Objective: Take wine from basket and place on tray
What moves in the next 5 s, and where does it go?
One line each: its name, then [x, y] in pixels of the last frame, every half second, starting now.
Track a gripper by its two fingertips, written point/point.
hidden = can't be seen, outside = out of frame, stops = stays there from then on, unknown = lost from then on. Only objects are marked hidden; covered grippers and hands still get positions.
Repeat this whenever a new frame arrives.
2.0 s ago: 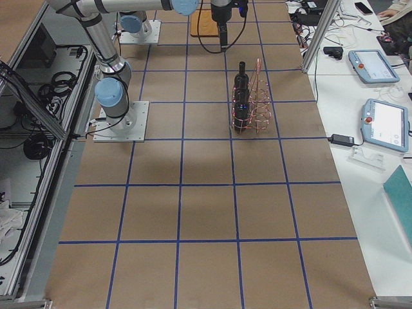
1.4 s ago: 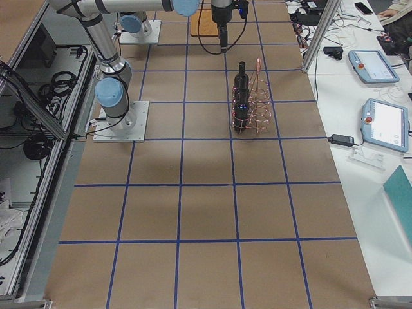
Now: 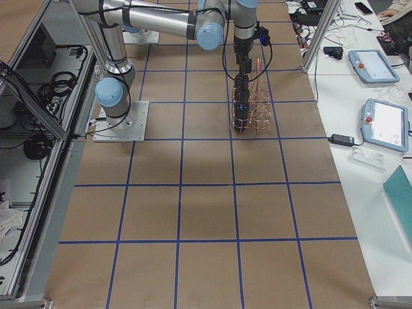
dark wine bottle: [241, 100] [241, 100] [241, 100] [241, 100] [241, 100] [241, 100] [241, 99] [241, 95] [241, 91] [236, 77] [225, 63]
robot's right gripper: [239, 64]/[245, 77] [239, 71]/[244, 83] [240, 75]/[244, 86] [241, 78]/[244, 86] [241, 79]/[243, 86] [241, 79]/[243, 86] [240, 80]/[243, 86] [240, 80]/[242, 85] [241, 71]/[243, 76] [233, 55]/[235, 60] [216, 38]/[218, 43]

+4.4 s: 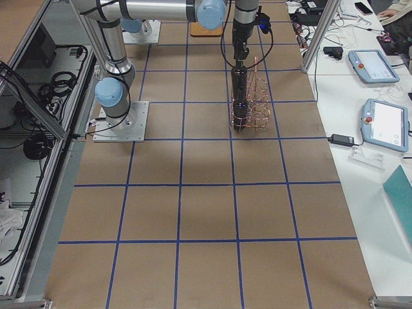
dark wine bottle: [239, 81] [228, 67] [218, 53] [213, 42] [213, 37] [208, 36] [203, 36] stops
robot's right gripper: [237, 59]/[239, 64] [221, 44]/[222, 49] [210, 27]/[211, 32] [210, 19]/[211, 24] [210, 15]/[211, 19] [203, 14]/[204, 18] [198, 15]/[198, 19] [196, 18]/[197, 22] [199, 17]/[199, 22] [207, 5]/[207, 15] [222, 15]/[223, 26]

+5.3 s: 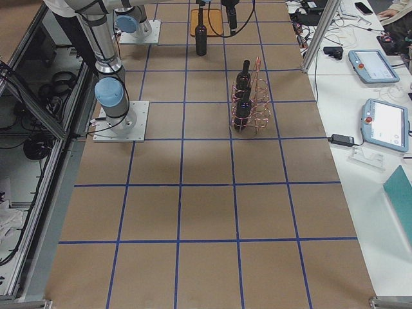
dark wine bottle: [202, 37] [202, 37] [202, 37] [202, 37] [203, 26] [204, 13] [205, 6] [204, 7] [203, 9] stops
robot's left gripper: [198, 3]/[201, 11] [201, 12]/[202, 20] [200, 16]/[202, 24] [201, 19]/[202, 23] [207, 10]/[207, 13] outside outside outside outside outside outside
robot's right gripper: [230, 23]/[232, 34] [226, 26]/[228, 38] [224, 29]/[225, 41] [226, 32]/[228, 44] [228, 35]/[229, 49] [228, 36]/[229, 49] [226, 38]/[227, 51] stops

